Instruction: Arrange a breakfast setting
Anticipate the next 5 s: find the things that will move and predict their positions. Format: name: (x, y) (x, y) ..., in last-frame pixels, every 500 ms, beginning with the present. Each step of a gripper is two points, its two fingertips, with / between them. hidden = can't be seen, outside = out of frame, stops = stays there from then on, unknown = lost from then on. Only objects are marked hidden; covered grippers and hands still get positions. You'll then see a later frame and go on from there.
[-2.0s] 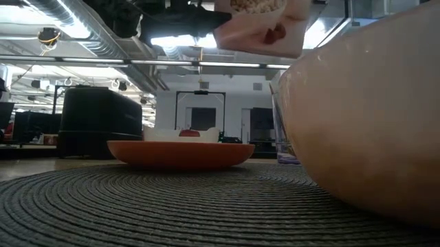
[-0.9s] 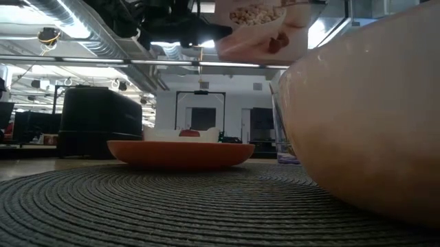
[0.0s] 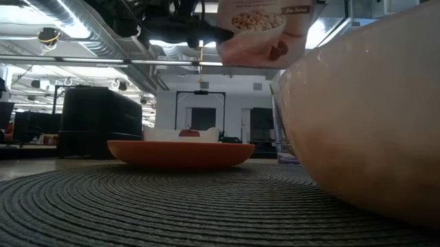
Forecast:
pink strawberry yogurt cereal box: (265, 29) (267, 43) (268, 67) (271, 93) (267, 104) (267, 104) (267, 103) (270, 102) (275, 101) stops
robot's left gripper: (233, 32)/(233, 32) (229, 11)/(233, 9) (230, 10)/(234, 5) (231, 7)/(235, 2) (232, 6)/outside (230, 20)/(235, 15) (211, 62)/(219, 62) (211, 102)/(216, 105) (222, 96)/(223, 96) (223, 102)/(225, 103) (232, 103)/(233, 103)
robot's right gripper: outside (278, 11)/(278, 11) (283, 50)/(283, 51) (283, 76)/(283, 77) (281, 86)/(280, 87) (285, 73)/(283, 76) (299, 41)/(295, 44) (314, 51)/(311, 52) (316, 48)/(316, 47) (328, 53)/(329, 51) (328, 87)/(330, 85)

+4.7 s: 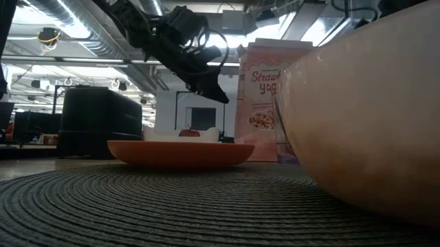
robot's left gripper: (225, 101)/(227, 102) (238, 102)/(238, 102) (239, 101)/(239, 101) (239, 97)/(239, 97) (225, 104)/(225, 104) (230, 100)/(230, 101) (224, 103)/(224, 103) (236, 99)/(236, 99) (245, 103)/(245, 103) (226, 107)/(226, 107) (232, 106)/(232, 106)
robot's right gripper: (333, 74)/(334, 71) (325, 95)/(326, 93) (313, 102)/(313, 102) (305, 103)/(305, 103) (306, 103)/(306, 103) (307, 105)/(307, 105) (307, 105)/(307, 105) (306, 103)/(306, 103) (304, 103)/(304, 103) (309, 108)/(309, 107) (313, 114)/(313, 114)

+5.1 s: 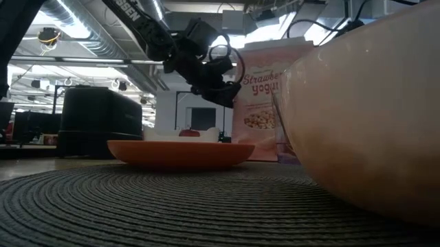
robot's left gripper: (234, 106)/(234, 106) (238, 105)/(238, 105) (246, 100)/(246, 100) (247, 106)/(247, 106) (248, 102)/(248, 102) (247, 104)/(248, 104) (240, 102)/(244, 104) (225, 82)/(231, 85) (193, 43)/(198, 45) (148, 46)/(150, 47) (117, 46)/(120, 46)
robot's right gripper: (309, 112)/(309, 112) (307, 107)/(307, 107) (305, 116)/(305, 116) (304, 116)/(304, 116) (306, 111)/(307, 111) (310, 112)/(310, 111) (315, 111)/(316, 110) (332, 93)/(332, 93) (338, 53)/(339, 53) (344, 11)/(343, 11) (329, 6)/(329, 6)

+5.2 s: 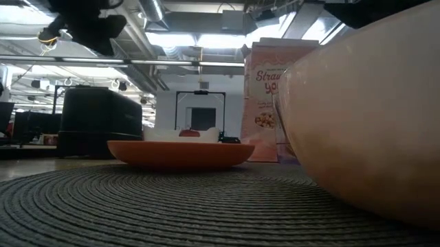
bagel half: hidden hidden hidden hidden hidden (155, 55) (197, 91) (202, 107) (206, 123) (210, 136) (203, 146)
orange plate: (181, 154) (181, 154) (181, 154) (181, 154) (181, 154) (181, 154) (181, 154) (184, 152) (187, 149) (190, 152) (194, 154)
robot's left gripper: (111, 55)/(114, 55) (108, 73)/(118, 74) (98, 99)/(109, 100) (104, 99)/(107, 99) (114, 75)/(115, 75) (155, 43)/(155, 43) (198, 73)/(199, 73) (206, 98)/(207, 97) (207, 104)/(207, 103) (209, 127)/(213, 123) (201, 133)/(209, 127)
robot's right gripper: (323, 3)/(323, 3) outside outside (310, 4)/(310, 4) (310, 6)/(309, 6) (306, 18)/(306, 18) stops

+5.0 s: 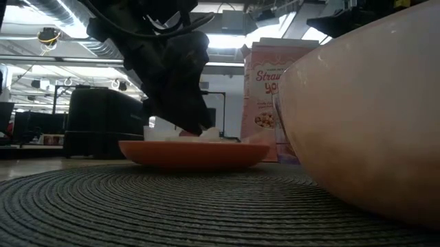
robot's left gripper: (201, 133)/(209, 127) (206, 112)/(216, 109) (221, 53)/(231, 57) (210, 74)/(219, 78) (184, 97)/(198, 99) (188, 107)/(203, 104) (189, 112)/(197, 112) (187, 125)/(194, 126) (187, 132)/(192, 134) stops

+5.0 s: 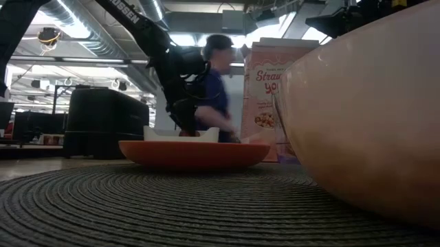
red apple: (190, 141) (189, 141) (188, 132) (189, 84) (186, 91) (181, 114) (178, 126) (176, 130) stops
robot's left gripper: (189, 134)/(193, 135) (188, 133)/(192, 135) (188, 127)/(191, 129) (185, 80)/(189, 78) (194, 52)/(193, 45) (187, 103)/(184, 97) (184, 117)/(182, 112) (181, 121)/(178, 116) (181, 122)/(178, 116) (181, 123)/(179, 117) (183, 120)/(180, 113)

